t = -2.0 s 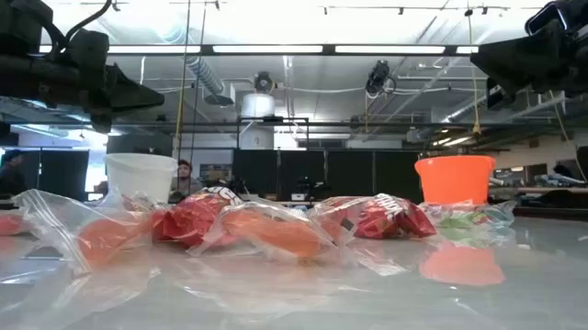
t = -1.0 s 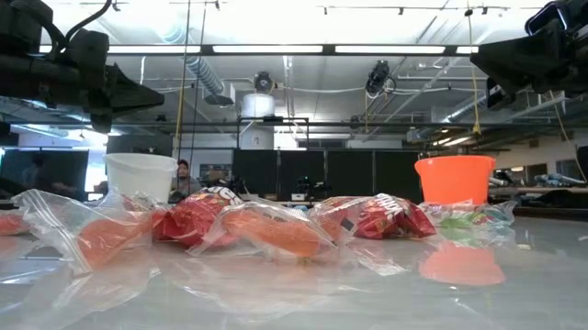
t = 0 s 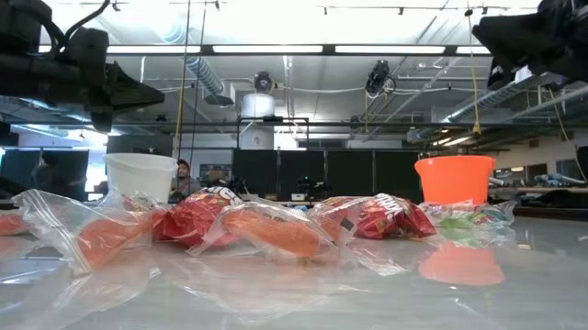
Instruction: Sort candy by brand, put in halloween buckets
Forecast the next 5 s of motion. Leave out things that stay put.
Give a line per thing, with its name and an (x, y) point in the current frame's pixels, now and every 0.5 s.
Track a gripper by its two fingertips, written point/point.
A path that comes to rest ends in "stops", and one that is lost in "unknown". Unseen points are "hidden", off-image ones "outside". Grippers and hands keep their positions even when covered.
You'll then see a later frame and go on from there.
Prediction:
robot's left gripper: (164, 96)/(165, 93) (164, 90)/(165, 87) (171, 80)/(171, 77) (182, 87)/(182, 85) (183, 91)/(183, 89) (181, 93)/(182, 91) (181, 94)/(182, 92) (182, 93)/(183, 91) (185, 111)/(186, 109) (195, 108)/(196, 107) (197, 112)/(198, 111)
robot's right gripper: (480, 23)/(473, 31) (454, 72)/(453, 78) (436, 98)/(440, 102) (406, 167)/(414, 167) (416, 211)/(423, 209) (413, 203)/(414, 202) (426, 124)/(426, 124) (449, 153)/(450, 152) (454, 171)/(460, 169) (410, 138)/(417, 140) (383, 148)/(385, 153)

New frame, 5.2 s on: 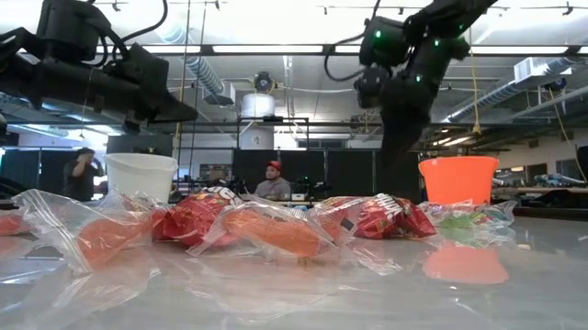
pale yellow wrapped candy: hidden hidden (372, 181) (386, 152) (419, 146) hidden hidden hidden hidden hidden hidden
robot's left gripper: (197, 115)/(199, 114) (198, 115)/(199, 114) (199, 101)/(201, 100) (204, 96)/(205, 95) (204, 98)/(205, 96) (206, 85)/(207, 84) (236, 98)/(238, 97) (249, 115)/(250, 114) (267, 117)/(268, 115) (273, 125)/(274, 124) (272, 126)/(273, 125)
robot's right gripper: (382, 168)/(384, 172) (384, 220)/(384, 220) (378, 193)/(378, 193) (386, 152)/(387, 152) (421, 146)/(421, 146) (441, 169)/(442, 169) (446, 188)/(449, 187) (434, 157)/(440, 157) (402, 131)/(407, 133) (397, 168)/(400, 169) (426, 204)/(429, 203)

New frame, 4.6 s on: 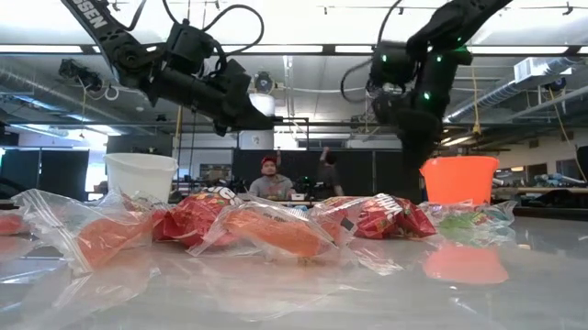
orange wrapped candy: (478, 216) (478, 216) (478, 216) (478, 216) (478, 216) (478, 216) (478, 216) (478, 216) (478, 216) (469, 209) (447, 189)
robot's left gripper: (272, 126)/(274, 125) (272, 126)/(273, 125) (272, 126)/(273, 125) (269, 135)/(270, 134) (268, 137)/(269, 137) (267, 139)/(268, 138) (266, 139)/(267, 139) (266, 138)/(267, 137) (275, 120)/(276, 120) (279, 125)/(280, 124) (285, 128)/(286, 127)
robot's right gripper: (409, 180)/(412, 180) (428, 212)/(431, 210) (376, 201)/(377, 201) (389, 169)/(389, 169) (429, 149)/(430, 149) (457, 152)/(458, 152) (456, 171)/(460, 170) (428, 136)/(434, 137) (446, 164)/(453, 169) (465, 199)/(473, 202) (457, 227)/(461, 227)

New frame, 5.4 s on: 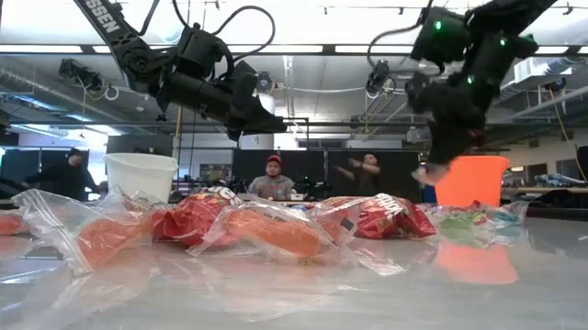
orange wrapped candy: (430, 173) (430, 129) (450, 141) hidden hidden hidden hidden hidden hidden hidden hidden
blue wrapped candy: (503, 214) (503, 214) (503, 214) (503, 214) (503, 214) (503, 214) (503, 214) (503, 214) (500, 214) (491, 213) (457, 199)
robot's right gripper: (428, 172)/(429, 172) (427, 128)/(427, 129) (447, 142)/(447, 142) (448, 160)/(449, 160) (451, 192)/(453, 191) (439, 162)/(451, 160) (416, 128)/(426, 131) (440, 164)/(439, 169) (491, 187)/(480, 187) (506, 217)/(492, 212) (442, 190)/(442, 189)

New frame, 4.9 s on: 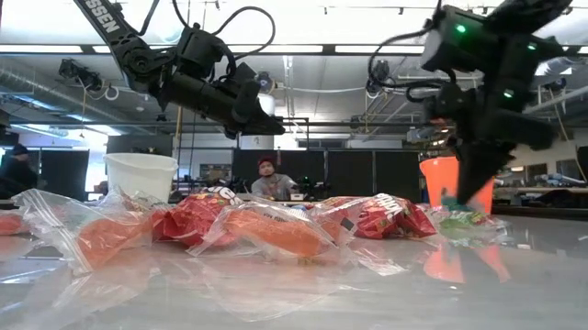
blue wrapped candy: (458, 202) (455, 178) (453, 154) hidden hidden hidden hidden hidden hidden hidden hidden
red wrapped candy: (430, 212) (430, 212) (430, 212) (430, 212) (430, 212) (430, 212) (430, 212) (430, 212) (424, 207) (386, 179) (387, 159)
robot's left gripper: (283, 131)/(284, 130) (283, 130)/(284, 129) (283, 129)/(284, 128) (286, 126)/(287, 124) (287, 127)/(288, 126) (293, 143)/(293, 141) (299, 139)/(299, 137) (299, 139)/(299, 138) (298, 140)/(299, 139) stops
robot's right gripper: (459, 201)/(459, 201) (406, 110)/(406, 110) (451, 150)/(451, 150) (449, 168)/(454, 167) (429, 143)/(436, 143) (389, 143)/(392, 143) (396, 171)/(395, 172) (405, 198)/(400, 199) (404, 221)/(400, 220) (375, 189)/(375, 190) (390, 149)/(391, 148)

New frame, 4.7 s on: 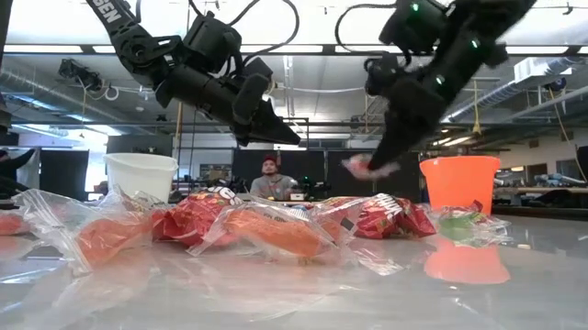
orange plastic bucket: (460, 182) (460, 182) (460, 182) (460, 182) (457, 181) (447, 181) stops
red wrapped candy: (369, 167) (396, 155) (425, 145) (455, 146) hidden hidden hidden hidden hidden hidden hidden
green wrapped candy: (458, 221) (458, 221) (458, 221) (458, 221) (458, 221) (458, 221) (458, 221) (458, 221) (454, 216) (445, 203) (435, 190)
robot's left gripper: (298, 140)/(299, 139) (295, 145)/(296, 144) (294, 147)/(295, 146) (293, 148)/(294, 148) (291, 151)/(292, 150) (291, 151)/(292, 150) (293, 146)/(294, 145) (301, 137)/(302, 135) (313, 119)/(314, 118) stops
robot's right gripper: (370, 166)/(371, 166) (418, 160)/(420, 160) (434, 139)/(435, 138) (465, 154)/(467, 153) (449, 187)/(452, 186) (440, 171)/(451, 169) (424, 132)/(436, 135) (396, 124)/(405, 133) (417, 160)/(416, 172) (477, 231)/(474, 231) (447, 201)/(447, 201)

